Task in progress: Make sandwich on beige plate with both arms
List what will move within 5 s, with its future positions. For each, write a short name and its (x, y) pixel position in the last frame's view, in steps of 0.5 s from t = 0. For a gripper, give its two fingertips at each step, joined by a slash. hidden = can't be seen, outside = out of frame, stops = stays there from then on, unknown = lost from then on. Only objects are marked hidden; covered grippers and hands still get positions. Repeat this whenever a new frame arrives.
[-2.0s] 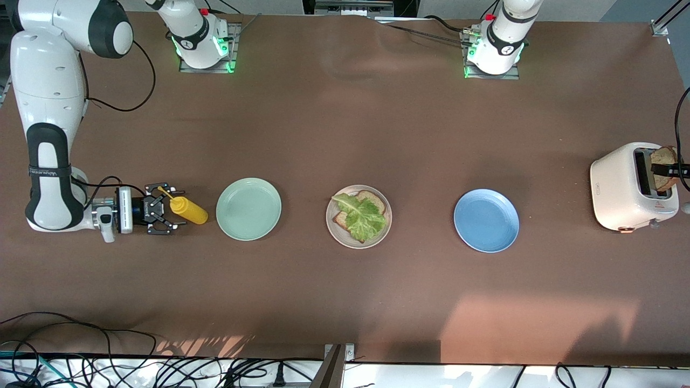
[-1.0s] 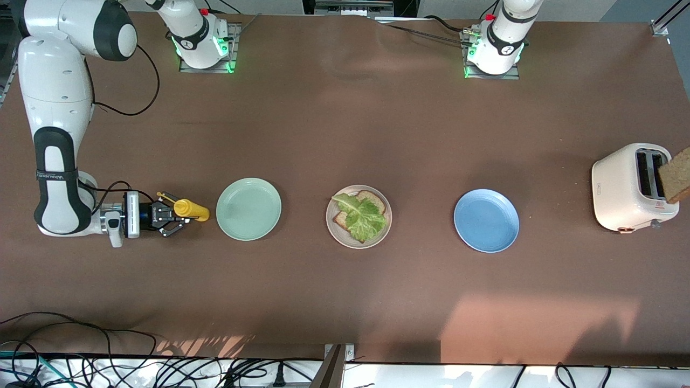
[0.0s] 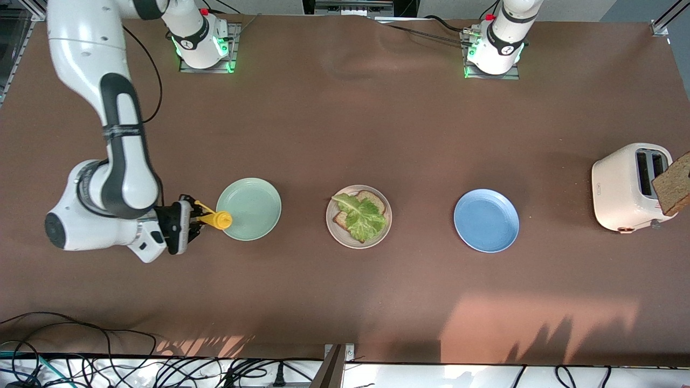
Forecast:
yellow mustard bottle: (215, 219) (254, 215) (284, 207) (293, 198) (294, 195) (297, 195) (298, 195) (286, 205) (253, 216) (205, 211) (183, 206)
toasted bread slice: (675, 184) (675, 185) (675, 185) (675, 185) (675, 187) (675, 188) (674, 189) (658, 194) (593, 202) (488, 214) (404, 227)
robot's left gripper: outside outside outside outside outside outside outside (677, 183)/(682, 184) (607, 192)/(611, 192) (489, 202)/(493, 201) (407, 219)/(410, 218)
robot's right gripper: (210, 221)/(210, 215) (235, 211)/(238, 205) (262, 198)/(265, 193) (273, 194)/(277, 189) (284, 194)/(288, 189) (288, 193)/(292, 188) (288, 194)/(291, 189) (275, 202)/(279, 197) (232, 212)/(235, 206) (194, 214)/(194, 207) (182, 210)/(181, 204)

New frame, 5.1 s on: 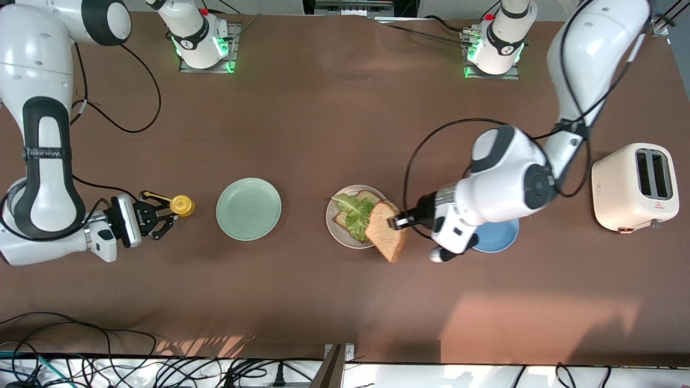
toasted bread slice: (386, 231) (366, 230) (347, 228) (349, 226) (352, 223) stops
robot's left gripper: (387, 222)/(390, 220) (353, 221)/(356, 220) (347, 219)/(350, 218) (349, 215)/(352, 214) (358, 213)/(361, 212) (363, 215)/(377, 209) (376, 221)/(400, 210) (423, 239)/(450, 229) (497, 236)/(529, 230) (545, 232)/(581, 233) (545, 231)/(582, 233)
robot's right gripper: (185, 210)/(183, 204) (199, 210)/(197, 205) (201, 211)/(199, 206) (195, 214)/(193, 204) (187, 220)/(181, 201) (166, 229)/(160, 201) (124, 245)/(126, 214) (79, 236)/(92, 201) (46, 215)/(78, 188) (50, 189)/(89, 178) (68, 179)/(110, 176)

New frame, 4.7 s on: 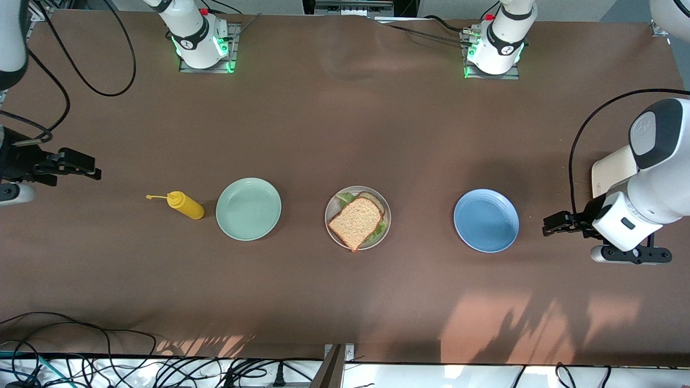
robot's left gripper: (545, 231)/(582, 233) (548, 232)/(585, 233) (553, 233)/(591, 234) (591, 241)/(628, 235) (594, 235)/(632, 226) (631, 220)/(667, 212) (635, 201)/(672, 193) (600, 190)/(635, 183) (584, 186)/(619, 179) (567, 186)/(603, 181) (564, 187)/(600, 185)
robot's right gripper: (57, 182)/(98, 176) (68, 178)/(110, 175) (66, 176)/(108, 172) (64, 178)/(107, 174) (71, 169)/(113, 167) (77, 169)/(118, 166) (85, 161)/(128, 156) (91, 152)/(135, 146) (90, 145)/(134, 138) (93, 143)/(137, 135) (104, 148)/(147, 140)

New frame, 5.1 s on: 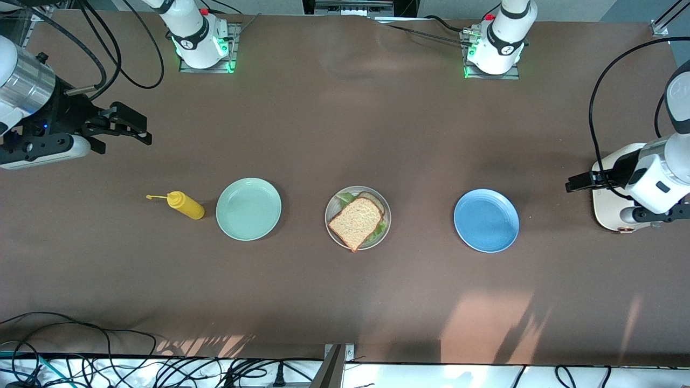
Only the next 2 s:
robot's right gripper: (106, 149)/(149, 141) (111, 149)/(154, 140) (120, 151)/(163, 145) (130, 166)/(171, 161) (119, 170)/(161, 167)

